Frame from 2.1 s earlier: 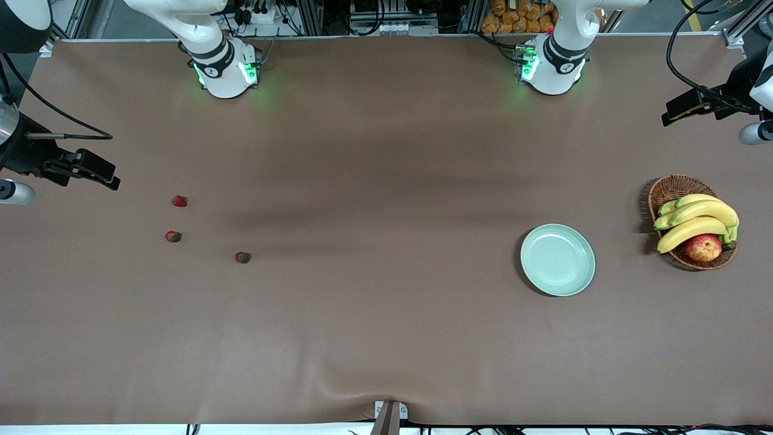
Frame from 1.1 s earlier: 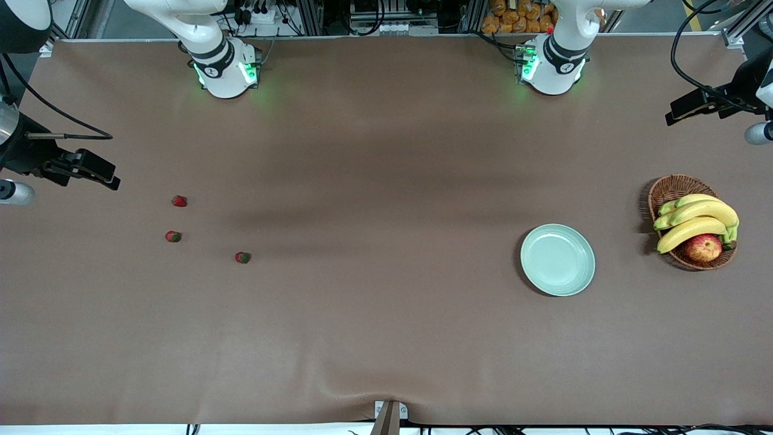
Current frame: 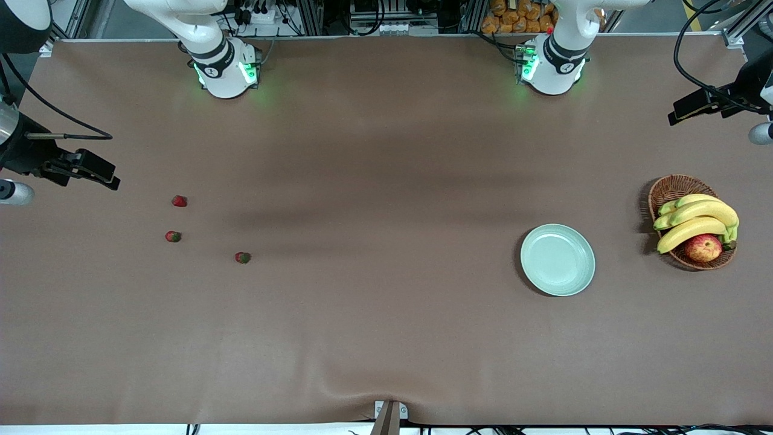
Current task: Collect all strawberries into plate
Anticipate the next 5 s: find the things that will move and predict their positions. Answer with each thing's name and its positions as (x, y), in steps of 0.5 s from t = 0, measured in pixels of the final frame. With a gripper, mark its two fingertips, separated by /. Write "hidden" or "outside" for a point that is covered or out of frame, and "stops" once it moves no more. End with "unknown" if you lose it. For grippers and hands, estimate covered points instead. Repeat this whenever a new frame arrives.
robot's left gripper: (672, 121)/(719, 113) (669, 123)/(717, 116) (667, 126)/(714, 119) (665, 128)/(712, 120) (666, 127)/(714, 119) (667, 126)/(714, 118) (672, 119)/(719, 111) (674, 108)/(722, 100) (674, 105)/(723, 97) (675, 105)/(723, 97) (670, 118)/(718, 110)
robot's right gripper: (70, 182)/(117, 186) (70, 182)/(117, 186) (70, 182)/(116, 186) (96, 216)/(139, 217) (157, 273)/(194, 272) (196, 267)/(230, 267) (224, 256)/(250, 256) (226, 259)/(246, 259) (235, 257)/(248, 257) (239, 255)/(250, 255) (295, 248)/(306, 250)

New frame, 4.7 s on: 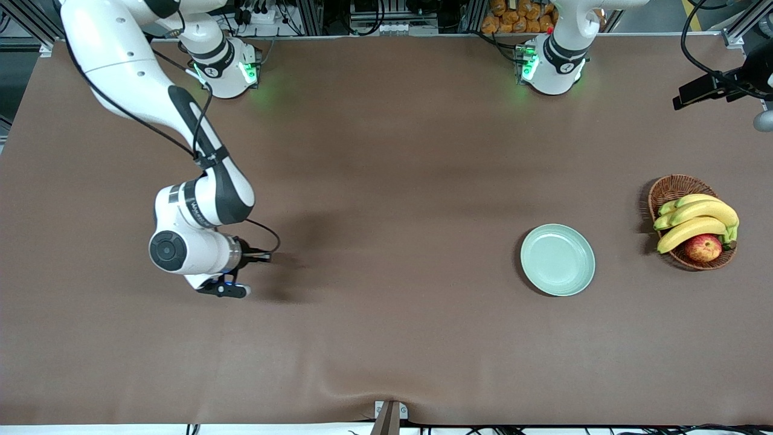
robot's left gripper: (676, 106)/(724, 97) (660, 130)/(708, 123) (613, 169)/(659, 167) (577, 189)/(622, 190) (538, 204)/(579, 200) (500, 206)/(539, 197) (484, 203)/(521, 192) (474, 202)/(510, 189) (440, 213)/(470, 196) (410, 241)/(437, 221) (385, 243)/(407, 222)
robot's right gripper: (255, 254)/(266, 255) (318, 238)/(329, 241) (374, 223)/(385, 227) (385, 220)/(404, 228) (345, 234)/(374, 247) (259, 250)/(292, 259) (183, 261)/(217, 266) (148, 256)/(180, 254) (149, 245)/(178, 242) (157, 238)/(175, 235) (164, 236)/(177, 233)

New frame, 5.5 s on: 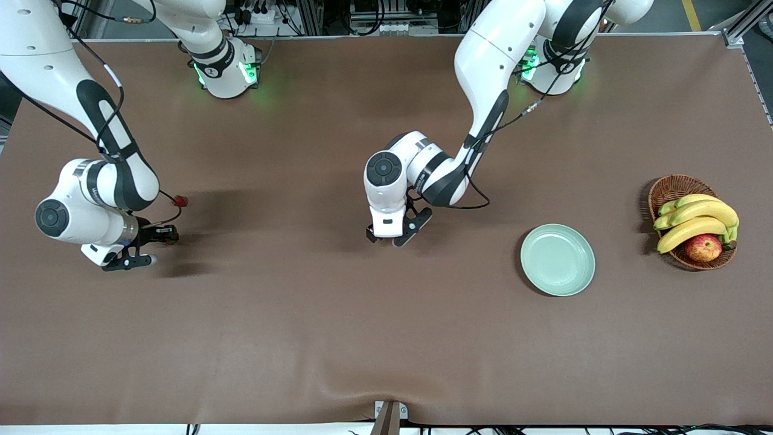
robot's left gripper: (380, 237)/(401, 216) (383, 235)/(399, 218) (386, 233)/(397, 221) (391, 231)/(398, 223) (421, 214)/(428, 205) (501, 218)/(509, 209) (547, 243)/(554, 235) (545, 267)/(553, 257) (521, 262)/(544, 238) (450, 245)/(472, 221) (427, 239)/(449, 218)
robot's right gripper: (164, 238)/(175, 236) (157, 240)/(169, 238) (173, 240)/(185, 240) (211, 239)/(223, 240) (257, 234)/(268, 237) (349, 223)/(360, 229) (405, 212)/(414, 218) (400, 209)/(422, 222) (342, 231)/(370, 245) (223, 250)/(255, 257) (171, 239)/(203, 240)

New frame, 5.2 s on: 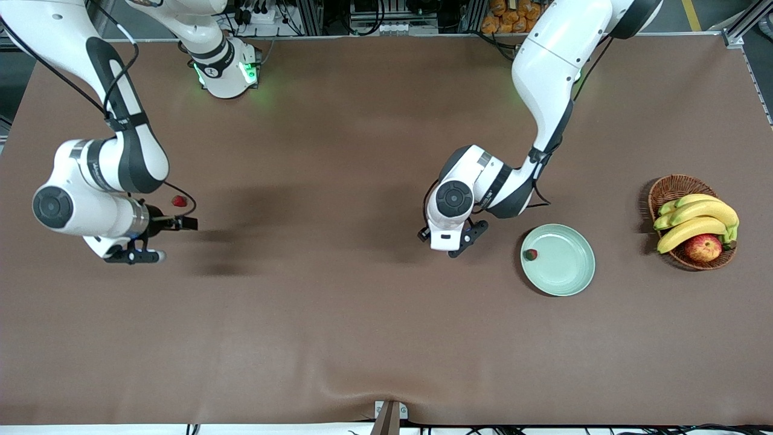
strawberry: (179, 201) (180, 201) (180, 201) (181, 201) (189, 211) hidden hidden hidden hidden (424, 184) (425, 184)
robot's left gripper: (429, 233)/(449, 214) (436, 231)/(449, 218) (449, 233)/(457, 225) (523, 232)/(530, 223) (549, 239)/(557, 231) (543, 246)/(563, 225) (515, 231)/(541, 207) (500, 221)/(527, 197) (491, 217)/(518, 195) (481, 217)/(508, 196) (438, 203)/(464, 185)
robot's right gripper: (162, 226)/(194, 226) (148, 212)/(176, 210) (162, 204)/(184, 202) (176, 200)/(187, 199) (178, 207)/(187, 206) (234, 221)/(244, 223) (336, 213)/(346, 218) (404, 211)/(411, 217) (418, 197)/(433, 207) (388, 215)/(412, 233) (313, 245)/(340, 263)

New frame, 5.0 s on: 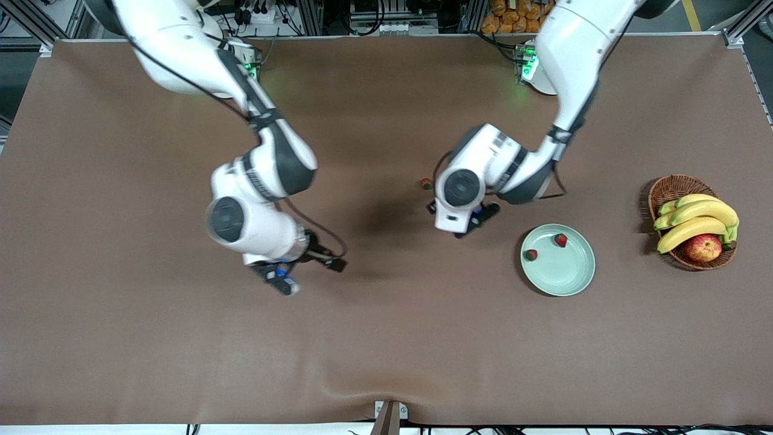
strawberry: (425, 184) hidden hidden hidden hidden hidden (558, 228) (548, 234) stops
robot's left gripper: (438, 203)/(464, 185) (420, 196)/(445, 183) (415, 191)/(436, 181) (420, 189)/(433, 183) (437, 191)/(446, 186) (503, 212)/(512, 205) (556, 234)/(565, 227) (554, 257)/(577, 241) (567, 248)/(597, 226) (600, 224)/(639, 205) (636, 195)/(685, 186)
robot's right gripper: (313, 245)/(340, 263) (215, 249)/(246, 264) (147, 234)/(185, 238) (80, 180)/(123, 181) (61, 154)/(108, 154) (65, 168)/(112, 168) stops

